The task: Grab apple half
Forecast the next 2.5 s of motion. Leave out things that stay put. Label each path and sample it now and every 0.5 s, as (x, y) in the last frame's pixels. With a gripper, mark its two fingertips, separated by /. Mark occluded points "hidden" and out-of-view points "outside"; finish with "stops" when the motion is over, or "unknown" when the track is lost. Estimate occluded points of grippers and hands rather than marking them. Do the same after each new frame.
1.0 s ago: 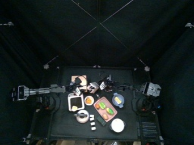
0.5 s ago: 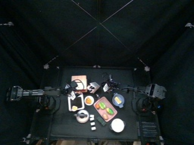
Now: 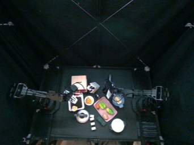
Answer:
robot's left gripper: (75, 95)/(80, 99) (75, 93)/(81, 96) (75, 94)/(81, 97) (75, 92)/(81, 95) stops
robot's right gripper: (101, 92)/(101, 91) (105, 94)/(105, 94) stops

